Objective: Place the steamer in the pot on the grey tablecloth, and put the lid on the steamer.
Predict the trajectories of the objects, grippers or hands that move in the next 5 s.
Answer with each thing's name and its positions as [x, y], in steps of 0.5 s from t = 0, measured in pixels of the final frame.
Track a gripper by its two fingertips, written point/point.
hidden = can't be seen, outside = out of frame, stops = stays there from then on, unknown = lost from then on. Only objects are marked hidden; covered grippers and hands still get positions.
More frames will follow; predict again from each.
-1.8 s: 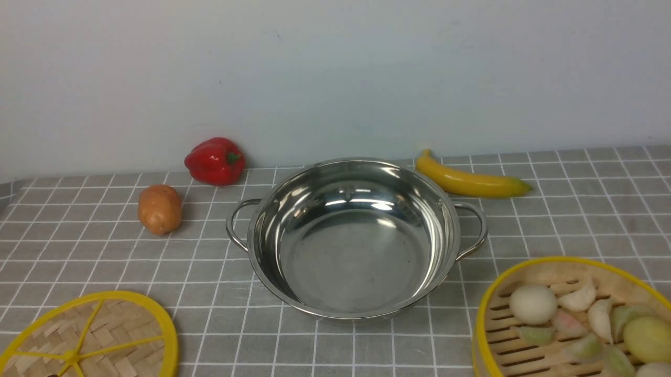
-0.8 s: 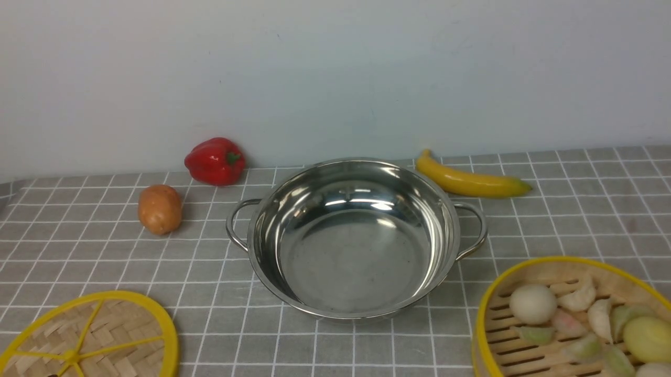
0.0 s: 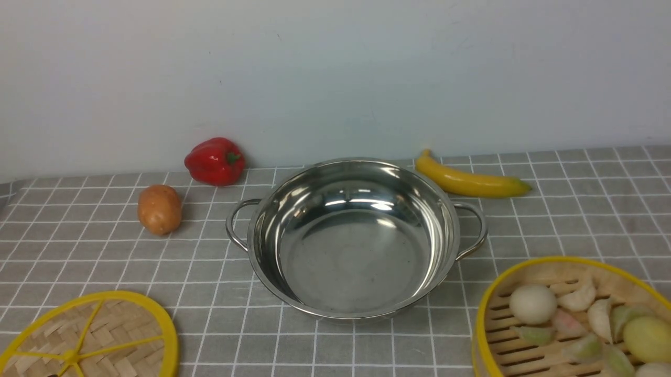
bamboo steamer basket with food: [582, 339] [582, 339] [582, 339] [582, 339] [582, 339] [584, 333] [568, 219] [444, 178] [349, 187] [351, 218] [352, 237]
robot's right gripper: outside outside/[650, 363] outside outside outside outside [576, 291]/[580, 283] [428, 211]/[430, 204] [359, 254]/[358, 247] [357, 282]/[356, 275] [359, 291]/[359, 284]

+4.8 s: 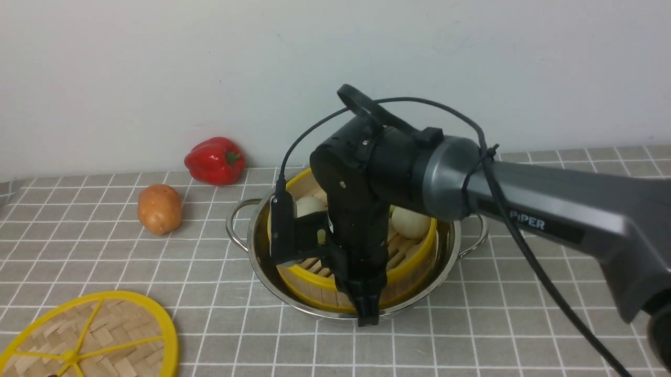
robot's right gripper: [357, 292]/[357, 285] [357, 294]/[356, 269] [353, 214]/[357, 181] [337, 163]/[341, 150] [331, 227]/[337, 212] [360, 107]/[360, 107] [406, 7]/[407, 6] [607, 63]/[611, 60] outside outside outside

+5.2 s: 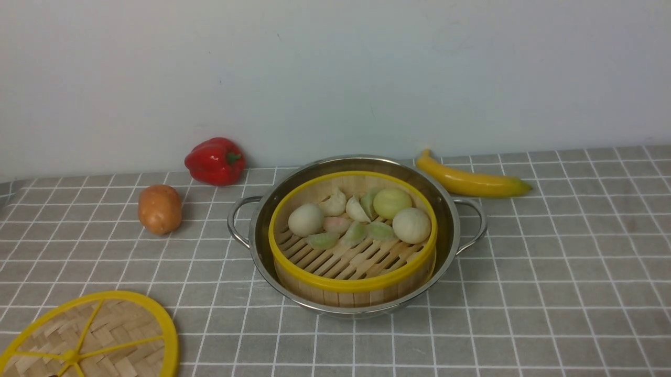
robot's left gripper: outside outside outside outside outside/[8, 327] outside outside/[7, 313] outside/[15, 363] [12, 365]/[66, 365] [37, 339]/[87, 337] [36, 342]/[85, 333]

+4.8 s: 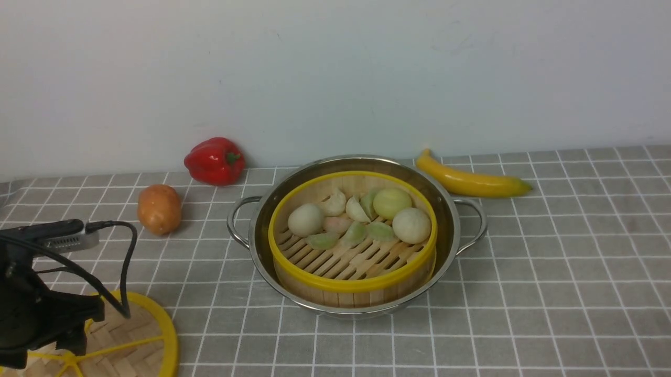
woven lid with yellow rim: [80, 361] [80, 361] [80, 361] [79, 354] [78, 299] [154, 201] [283, 201] [340, 203] [347, 203] stops
robot's left gripper: [25, 353]/[76, 344] [46, 355]/[94, 346] [52, 361]/[92, 352] [66, 357]/[78, 355] [36, 282]/[47, 282] [128, 171]/[136, 175] [297, 169]/[301, 177] [327, 178]/[331, 186] stops

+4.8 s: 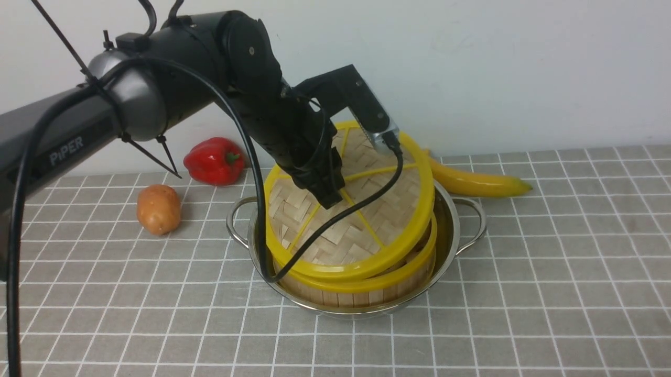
woven lid with yellow rim: [348, 201] [347, 213] [348, 213] [348, 214] [351, 208] [353, 194] [342, 193] [344, 204] [346, 210] [348, 214] [351, 219]
robot's left gripper: [332, 177]/[336, 185] [335, 189]/[339, 196] [336, 187]/[340, 194] [337, 189]/[341, 197] [338, 188]/[341, 196] [340, 174]/[343, 181] [325, 159]/[329, 166] [333, 177]/[337, 184] [335, 179]/[338, 186] [337, 186]/[340, 193] [344, 190]/[347, 197]

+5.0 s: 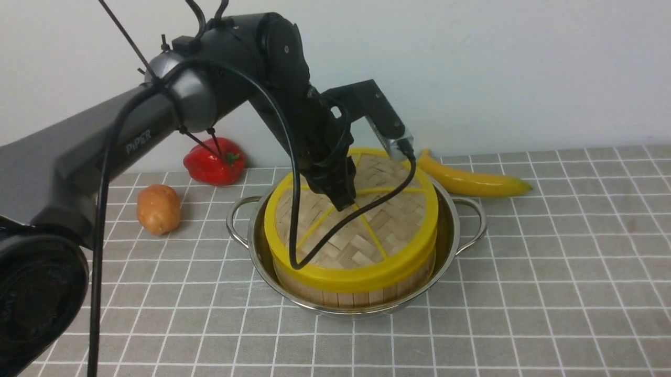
robot's left gripper: [344, 190]/[347, 197] [347, 194]/[350, 201] [348, 191]/[351, 198] [348, 190]/[352, 198] [337, 113]/[358, 148] outside outside/[254, 7] [6, 297]/[77, 306] [1, 373]/outside outside outside/[47, 368]

